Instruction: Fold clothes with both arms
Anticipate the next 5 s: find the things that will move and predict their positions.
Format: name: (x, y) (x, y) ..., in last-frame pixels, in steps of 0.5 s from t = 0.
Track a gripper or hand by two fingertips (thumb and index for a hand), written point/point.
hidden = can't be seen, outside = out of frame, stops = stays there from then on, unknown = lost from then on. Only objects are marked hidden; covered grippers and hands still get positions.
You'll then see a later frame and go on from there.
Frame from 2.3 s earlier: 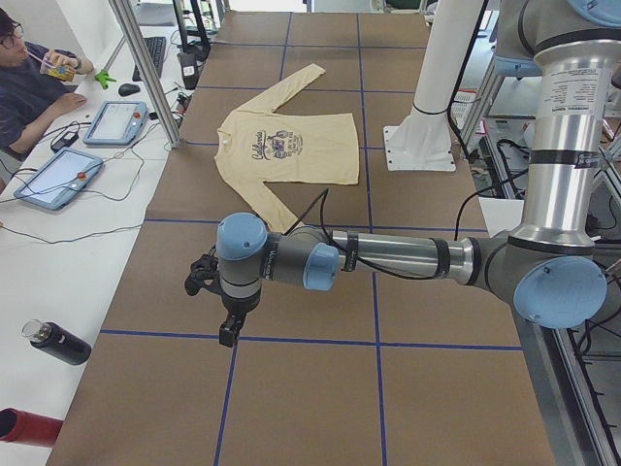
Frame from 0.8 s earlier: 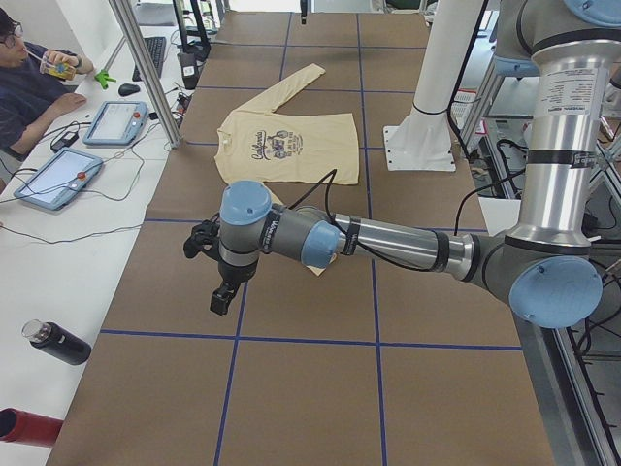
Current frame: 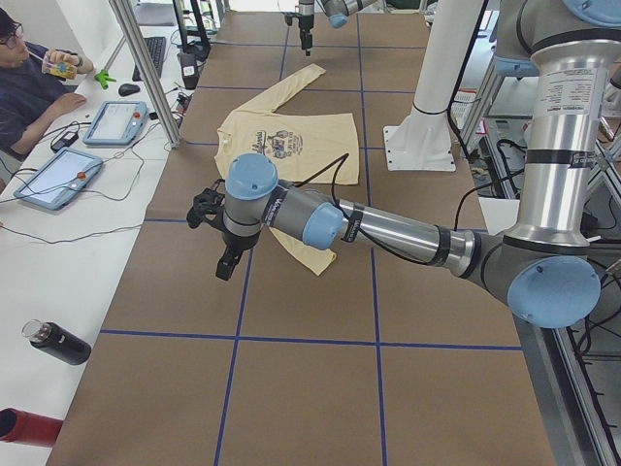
yellow drink cup with straw: (61, 69) (61, 69) (61, 70) (62, 72) (64, 75) (80, 72) (105, 66) (127, 61) stops
hand on the left: (80, 95)/(86, 99) (80, 95)/(86, 99) (80, 95)/(86, 99) (80, 95)/(86, 99) (80, 95)/(86, 99) (80, 95)/(86, 99) (80, 95)/(86, 99) (78, 94)/(84, 99) (66, 90)/(72, 95) (54, 85)/(59, 91) (67, 83)/(74, 90)
hand on the right: (56, 62)/(47, 55) (56, 63)/(47, 56) (56, 63)/(47, 57) (59, 65)/(49, 59) (61, 66)/(51, 62) (76, 64)/(71, 59) (99, 59)/(103, 54) (116, 58)/(126, 52) (102, 78)/(105, 79) (87, 98)/(84, 106) (82, 105)/(78, 115)
robot's right gripper: (307, 53)/(303, 47) (311, 62)/(307, 56) (315, 67)/(312, 61) stops

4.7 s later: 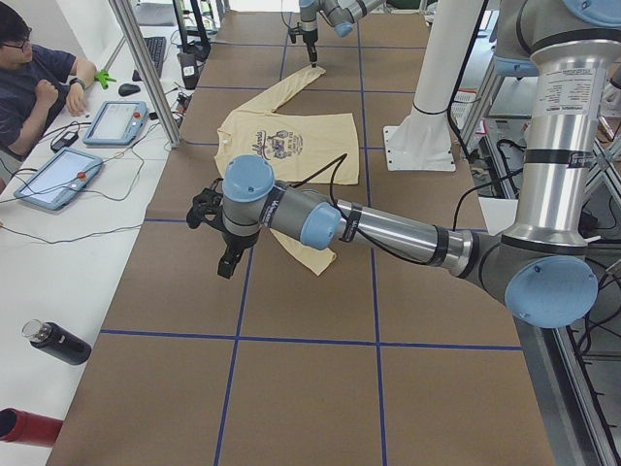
hand on the left: (50, 84)/(54, 90) (75, 83)/(84, 89) stops

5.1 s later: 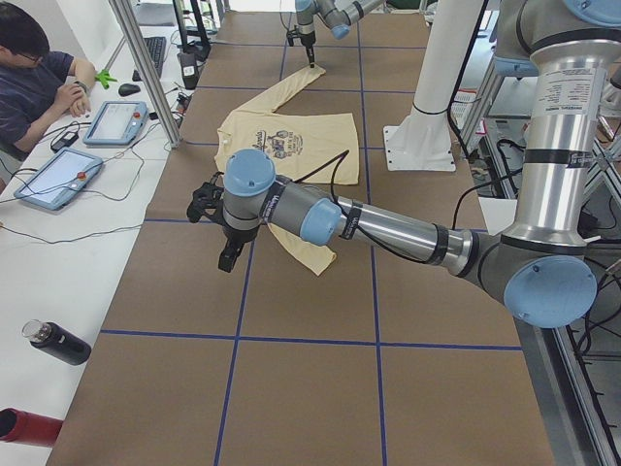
robot's left gripper: (229, 266)/(245, 235) (229, 266)/(245, 235) (229, 266)/(245, 236) (229, 268)/(245, 237) (229, 272)/(245, 241) (230, 277)/(245, 245) (228, 284)/(242, 252) (228, 289)/(242, 256) (225, 292)/(238, 260) (224, 290)/(237, 258) (232, 273)/(240, 242)
robot's right gripper: (313, 67)/(312, 63) (312, 66)/(312, 66) (310, 66)/(310, 66) (300, 65)/(300, 65) (279, 61)/(279, 61) (253, 60)/(253, 60) (238, 95)/(238, 95) (236, 115)/(236, 115) (232, 123)/(233, 121) (227, 124)/(232, 119) (242, 113)/(248, 105)

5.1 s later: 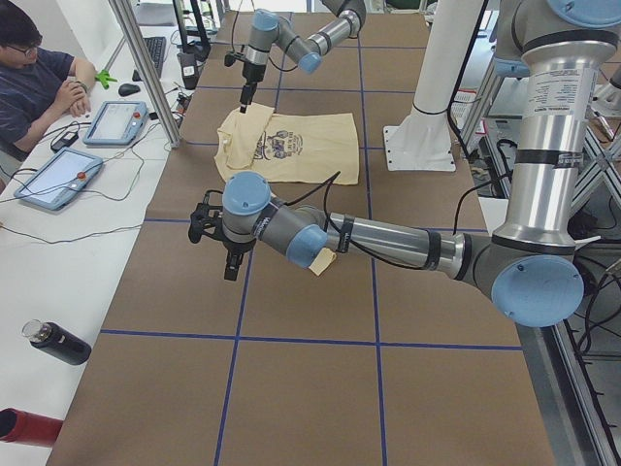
robot's left gripper: (236, 272)/(243, 241) (273, 262)/(273, 233) (300, 256)/(296, 231) (310, 268)/(305, 243) (318, 273)/(313, 249) (323, 276)/(319, 253) (322, 275)/(320, 261) (322, 266)/(321, 260) (324, 255)/(324, 255) (320, 223)/(320, 223) (288, 164)/(288, 163)
robot's right gripper: (245, 109)/(250, 101) (269, 84)/(271, 72) (288, 71)/(288, 59) (293, 70)/(293, 58) (293, 70)/(293, 59) (293, 70)/(294, 59) (293, 70)/(294, 59) (293, 70)/(294, 59) (294, 71)/(295, 59) (297, 69)/(298, 57) (305, 65)/(304, 52)

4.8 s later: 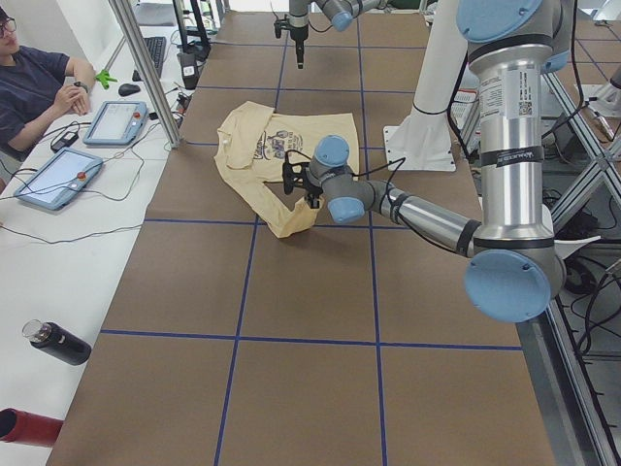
robot's left gripper: (303, 191)/(303, 191) (273, 121)/(273, 120) (258, 80)/(258, 79) (255, 89)/(255, 89) (254, 94)/(254, 94) (270, 107)/(270, 107) (273, 108)/(273, 108) (275, 104)/(273, 89) (277, 110)/(274, 88) (286, 126)/(283, 104) (299, 127)/(296, 104)
robot's right gripper: (302, 67)/(301, 55) (307, 61)/(306, 48) (308, 59)/(307, 47) (308, 60)/(307, 47) (307, 61)/(306, 48) (306, 62)/(306, 49) (306, 62)/(305, 50) (304, 64)/(303, 51) (300, 66)/(300, 55) (307, 79)/(310, 71) (327, 101)/(329, 92)

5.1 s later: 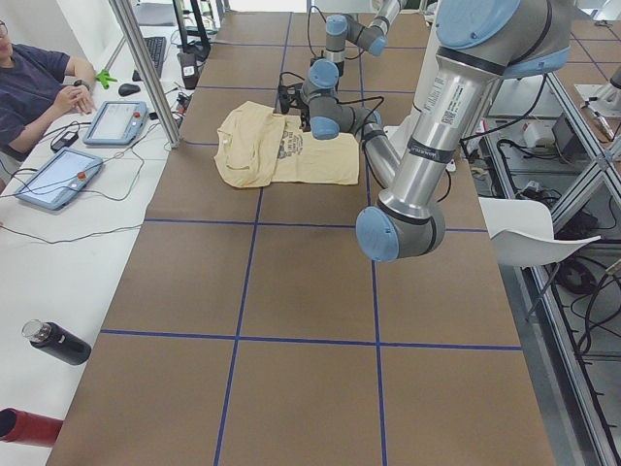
robot's left gripper: (300, 127)/(297, 104) (302, 126)/(298, 101) (302, 125)/(299, 101) (302, 125)/(298, 100) (301, 125)/(298, 100) (301, 125)/(297, 101) (302, 130)/(298, 105) (319, 162)/(314, 140) (345, 186)/(338, 166) (355, 190)/(349, 173) (359, 185)/(354, 170)
robot's right gripper: (330, 103)/(332, 94) (345, 115)/(346, 105) (349, 118)/(350, 109) (350, 119)/(351, 112) (351, 119)/(351, 113) (351, 118)/(351, 116) (351, 115)/(351, 115) (349, 111)/(349, 111) (345, 106)/(345, 105) stops

